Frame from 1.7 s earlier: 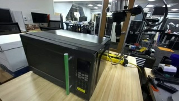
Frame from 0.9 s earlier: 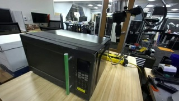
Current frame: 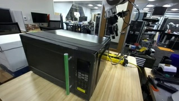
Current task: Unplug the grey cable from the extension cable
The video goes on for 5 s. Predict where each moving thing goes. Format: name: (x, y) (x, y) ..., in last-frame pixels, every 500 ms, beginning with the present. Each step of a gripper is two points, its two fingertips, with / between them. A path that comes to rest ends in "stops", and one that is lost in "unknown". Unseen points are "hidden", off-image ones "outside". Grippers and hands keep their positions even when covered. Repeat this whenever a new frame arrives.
gripper: (117, 36)/(114, 39) (115, 38)/(114, 41) (117, 42)/(116, 44) (118, 45)/(117, 47) (120, 47)/(119, 48) (122, 47)/(121, 49) (124, 49)/(122, 52) (126, 51)/(124, 54) (127, 50)/(125, 53) (121, 52)/(120, 54) (120, 53)/(119, 56)

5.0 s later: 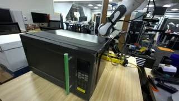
gripper: (120, 53)/(119, 56) (121, 52)/(120, 55) (123, 52)/(121, 55) (123, 52)/(122, 55) (123, 52)/(123, 55) (124, 53)/(124, 55) (124, 54)/(124, 55) (123, 52)/(124, 53) (123, 50)/(123, 51) (123, 49)/(124, 51) (123, 48)/(124, 51)

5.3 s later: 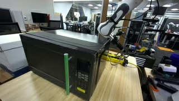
gripper: (124, 49)/(125, 52) (124, 50)/(126, 53) (123, 52)/(124, 55) (122, 52)/(123, 55) (123, 53)/(124, 55) (123, 54)/(123, 55) (123, 54)/(123, 55) (124, 52)/(124, 53) (125, 50)/(125, 50) (124, 50)/(125, 51) (121, 50)/(121, 50)

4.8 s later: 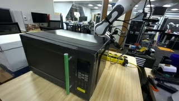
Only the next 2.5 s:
grey cable: (116, 57) (114, 58) (113, 60) (113, 62) stops
gripper: (123, 50)/(124, 50) (117, 50)/(117, 51) (115, 50)/(115, 51) (112, 46)/(112, 49) (111, 37)/(108, 40) (113, 33)/(109, 35)

